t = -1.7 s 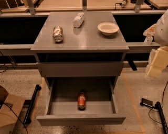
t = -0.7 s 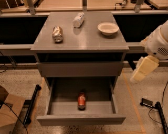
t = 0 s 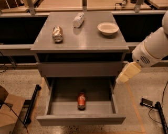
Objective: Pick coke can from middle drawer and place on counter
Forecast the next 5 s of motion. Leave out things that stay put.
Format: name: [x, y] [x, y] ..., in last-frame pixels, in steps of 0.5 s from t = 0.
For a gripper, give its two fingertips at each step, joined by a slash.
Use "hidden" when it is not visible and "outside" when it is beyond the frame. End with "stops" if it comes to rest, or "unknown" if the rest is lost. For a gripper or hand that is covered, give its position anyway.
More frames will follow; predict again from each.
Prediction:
robot gripper: [118, 82]/[122, 75] [108, 85]/[112, 79] [95, 86]/[99, 81] [84, 87]/[88, 82] [82, 88]/[85, 84] [79, 90]/[82, 86] [77, 94]/[80, 91] [75, 98]/[80, 96] [75, 101]/[82, 100] [74, 104]/[85, 103] [75, 105]/[85, 103]

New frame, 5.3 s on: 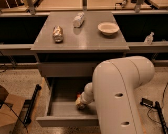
red coke can: [81, 100] [83, 96] [85, 92] [91, 94] [102, 84] [110, 69] [111, 53] [111, 47] [113, 38] [107, 27] [96, 24]
robot gripper: [77, 104]/[85, 102] [79, 100]/[87, 97] [81, 98]/[89, 94] [88, 99]/[95, 95] [98, 90]/[107, 85] [107, 75]/[115, 69] [108, 59]/[116, 52] [108, 54]/[116, 47] [109, 44]/[118, 38] [104, 34]/[112, 28] [94, 30]/[102, 24]

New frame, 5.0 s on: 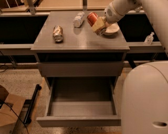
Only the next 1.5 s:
red coke can: [96, 24] [91, 31] [86, 37] [83, 42]
robot gripper: [94, 30]/[102, 24] [87, 32]/[101, 28] [80, 34]/[99, 31] [76, 36]/[98, 33]

